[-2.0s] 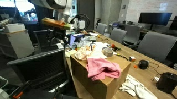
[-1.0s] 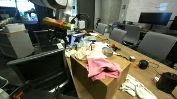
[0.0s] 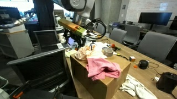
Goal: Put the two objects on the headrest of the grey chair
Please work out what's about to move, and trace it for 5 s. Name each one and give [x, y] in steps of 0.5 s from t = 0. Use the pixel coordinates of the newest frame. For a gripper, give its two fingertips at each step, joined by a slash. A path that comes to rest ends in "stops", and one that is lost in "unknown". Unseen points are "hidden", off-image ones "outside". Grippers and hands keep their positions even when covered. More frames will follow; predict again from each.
pink cloth: [103, 68] [103, 68] [103, 68] [103, 68] [103, 68] [103, 69] [103, 69] [103, 69] [103, 68] [101, 63] [96, 56]
gripper: [78, 50]/[67, 44] [88, 51]/[78, 46] [93, 55]/[85, 49] [97, 61]/[90, 54] [97, 65]/[91, 57] [100, 70]/[95, 61] [101, 71]/[96, 63] [98, 69]/[96, 65] [97, 66]/[96, 65] [96, 58]/[95, 57] [93, 50]/[92, 49]

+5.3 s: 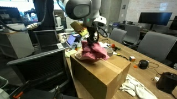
pink cloth: [93, 52] [84, 47] [74, 42] [64, 42] [57, 41] [50, 41] [45, 40] [42, 40] [39, 39] [40, 38] [41, 37]
gripper: [90, 46]/[89, 45] [81, 39]/[80, 38] [70, 38]/[69, 37] [61, 38]/[59, 38] [52, 38]/[51, 38] [47, 38]/[45, 38] [42, 37]/[40, 37] [37, 36]/[36, 36] [35, 35]/[34, 36] [36, 34]/[34, 34] [37, 32]/[36, 33]

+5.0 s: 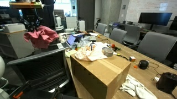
pink cloth: [41, 37] [44, 43] [46, 55] stops
gripper: [37, 32]/[36, 33] [41, 32]/[38, 32] [45, 30]/[34, 31] [51, 29]/[38, 30] [67, 31]/[55, 30] [78, 32]/[67, 30] [87, 32]/[77, 30] [90, 38]/[82, 36] [91, 44]/[83, 42] [89, 49]/[82, 46] [88, 53]/[81, 50]

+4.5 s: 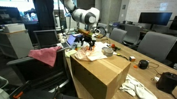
peach cloth with orange print: [90, 53] [90, 53] [90, 54] [90, 54] [90, 53] [89, 51] [86, 48] [82, 41] [80, 34] [72, 33] [65, 33]
gripper: [89, 50]/[82, 46] [88, 53]/[81, 50] [87, 56]/[80, 52] [85, 56]/[82, 54] [84, 53]/[83, 53] [84, 46]/[83, 46] [83, 41]/[82, 41] [81, 30]/[80, 30] [78, 22]/[77, 22] [70, 20]/[69, 20] [62, 20]/[61, 20]

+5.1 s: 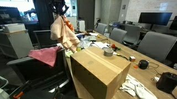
peach cloth with orange print: [64, 33] [59, 33] [53, 33] [51, 34] [50, 34] [51, 37] [52, 40] [53, 43] [53, 45] [53, 47] [54, 49]
gripper: [61, 20]/[60, 20] [55, 19]/[54, 19] [50, 21]/[48, 21] [46, 22]/[44, 22] [46, 21]/[45, 21] [47, 24]/[46, 24] [49, 28]/[48, 28] [50, 32]/[49, 32] [51, 36]/[50, 36] [51, 39]/[50, 39] [53, 43]/[52, 43]

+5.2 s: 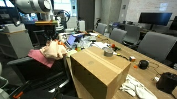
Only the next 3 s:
gripper: [53, 44]/[52, 44] [53, 44]/[52, 44] [55, 44]/[51, 44] [58, 42]/[48, 43] [60, 37]/[49, 38] [65, 32]/[55, 33] [74, 34]/[63, 33]

